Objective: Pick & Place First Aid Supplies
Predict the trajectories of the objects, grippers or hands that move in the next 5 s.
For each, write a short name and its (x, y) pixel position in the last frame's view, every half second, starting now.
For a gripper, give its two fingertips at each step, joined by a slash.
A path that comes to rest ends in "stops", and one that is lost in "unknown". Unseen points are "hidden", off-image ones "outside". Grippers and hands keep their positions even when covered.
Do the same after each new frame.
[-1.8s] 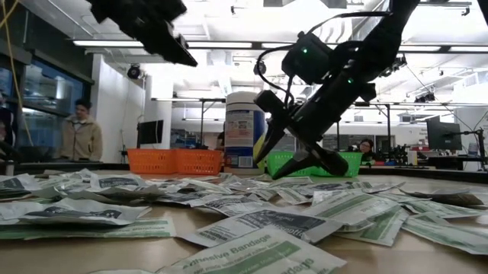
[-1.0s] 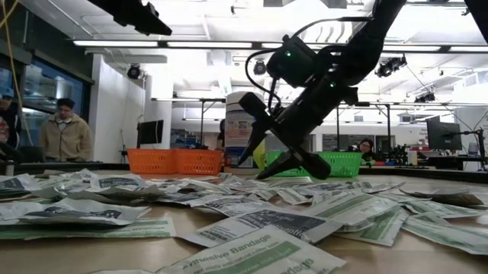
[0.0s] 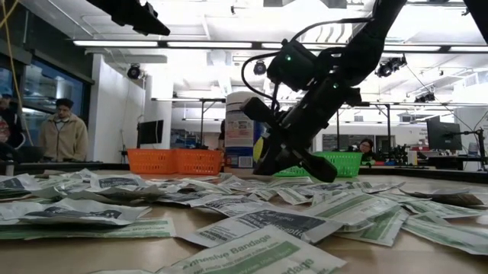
small gray wipe packet: (252, 177) (250, 128) (249, 80) (253, 54) (256, 50) (255, 47) (251, 40) (248, 40) (248, 40) (248, 41) (240, 55)
robot's left gripper: (168, 20)/(163, 16) (171, 19)/(166, 15) (199, 20)/(195, 14) (237, 35)/(235, 19) (249, 44)/(249, 29) (251, 39)/(250, 23) (250, 41)/(251, 25) (252, 35)/(251, 22) (252, 28)/(252, 27) (252, 27)/(252, 27) (244, 45)/(244, 45)
robot's right gripper: (253, 182)/(253, 182) (253, 156)/(253, 156) (252, 87)/(252, 87) (266, 50)/(266, 50) (266, 49)/(266, 49) (267, 51)/(267, 51) (259, 40)/(259, 40) (256, 39)/(256, 39) (256, 40)/(256, 40) (255, 38)/(256, 39) (269, 40)/(273, 52)

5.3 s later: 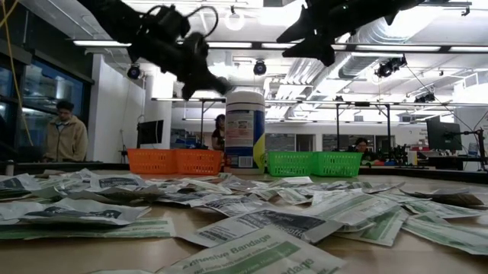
small gray wipe packet: (222, 85) (203, 122) (198, 140) hidden hidden hidden hidden hidden hidden hidden hidden
robot's left gripper: (224, 80)/(224, 80) (203, 113)/(203, 113) (202, 133)/(202, 133) (200, 136)/(204, 132) (204, 111)/(207, 105) (201, 75)/(201, 69) (189, 52)/(186, 47) (167, 24)/(163, 20) (153, 23)/(149, 18) stops
robot's right gripper: (277, 42)/(282, 54) (278, 46)/(283, 57) (278, 46)/(283, 57) (278, 46)/(284, 58) (285, 60)/(291, 71) (302, 88)/(310, 103) (300, 134)/(313, 151) (271, 163)/(286, 178) (270, 167)/(287, 183) (247, 170)/(264, 185) (253, 183)/(259, 188)

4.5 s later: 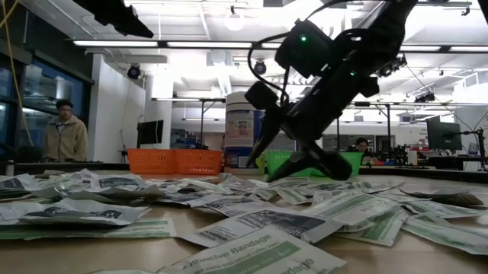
adhesive bandage packet: (246, 185) (243, 184) (240, 183) (237, 172) (244, 182) (244, 182) (244, 182) (244, 182) (244, 181) (246, 177) (267, 152)
robot's left gripper: (152, 24)/(147, 19) (151, 24)/(146, 19) (151, 24)/(146, 19) (151, 24)/(146, 19) (151, 24)/(146, 19) (145, 10)/(139, 3) outside (117, 7)/(112, 0) stops
robot's right gripper: (247, 170)/(264, 185) (253, 183)/(259, 188) (257, 177)/(257, 177) (259, 129)/(259, 129) (264, 111)/(264, 112) (266, 126)/(264, 132) (265, 158)/(252, 158) (259, 176)/(244, 174) (269, 189)/(260, 188) (261, 183)/(261, 183) (278, 147)/(278, 147)

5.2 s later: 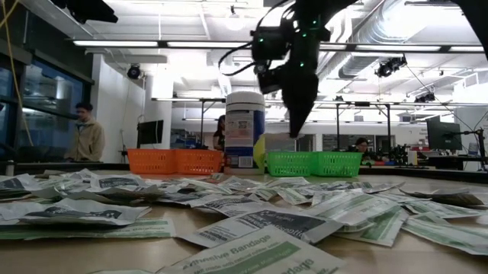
adhesive bandage packet: (280, 137) (323, 139) (326, 144) (328, 150) (330, 155) hidden hidden hidden hidden hidden hidden
robot's left gripper: (117, 9)/(113, 2) (117, 10)/(114, 4) (118, 11)/(115, 4) (119, 10)/(116, 4) (119, 10)/(116, 4) (118, 10)/(115, 3) (123, 20)/(120, 11) (136, 38)/(132, 28) (127, 49)/(125, 40) (123, 45)/(119, 36) (116, 36)/(106, 24)
robot's right gripper: (296, 136)/(296, 136) (336, 138)/(336, 138) (335, 145)/(335, 145) (334, 145)/(334, 145) (335, 145)/(341, 145) (330, 130)/(339, 131) (313, 95)/(320, 98) (295, 79)/(298, 84) (273, 89)/(271, 96) (231, 140)/(238, 148) (218, 160)/(227, 167)

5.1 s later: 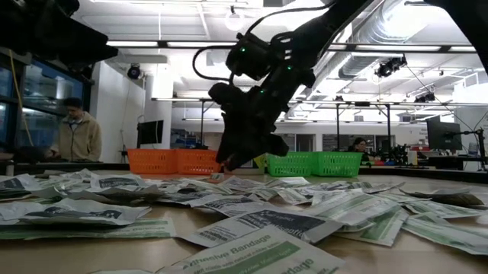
adhesive bandage packet: (204, 185) (204, 185) (204, 185) (204, 184) (203, 184) (200, 182) (211, 149) (273, 116) (322, 113) (329, 133) (328, 148)
robot's left gripper: (114, 35)/(104, 22) (110, 31)/(97, 17) (109, 30)/(95, 16) (109, 30)/(96, 16) (108, 29)/(95, 15) (108, 29)/(95, 15) (108, 30)/(95, 15) (108, 30)/(95, 16) (109, 30)/(96, 16) (109, 30)/(96, 16) (115, 22)/(104, 9)
robot's right gripper: (218, 160)/(228, 167) (210, 156)/(227, 169) (201, 165)/(222, 180) (200, 167)/(221, 182) (213, 177)/(221, 181) (218, 179)/(218, 179) (226, 140)/(227, 140) (301, 100)/(301, 100) (338, 102)/(338, 102) (332, 125)/(332, 125) (331, 145)/(331, 145)

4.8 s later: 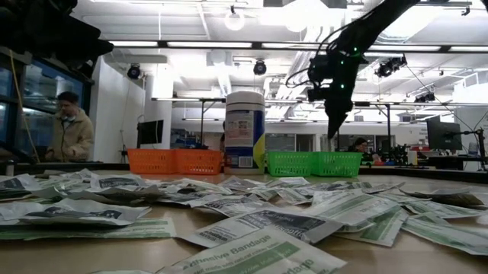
adhesive bandage packet: (327, 145) (329, 153) (329, 158) hidden hidden hidden hidden hidden hidden hidden hidden
robot's left gripper: (109, 29)/(97, 15) (115, 11)/outside (113, 30)/(101, 20) (119, 44)/(108, 35) (118, 50)/(106, 43) stops
robot's right gripper: (331, 138)/(331, 138) (331, 147)/(331, 147) (330, 147)/(330, 147) (334, 148)/(334, 148) (335, 120)/(338, 125) (307, 87)/(309, 97) (295, 108)/(295, 119) (299, 143)/(294, 151) (300, 144)/(291, 153) (312, 168)/(301, 175) (305, 169)/(294, 178)

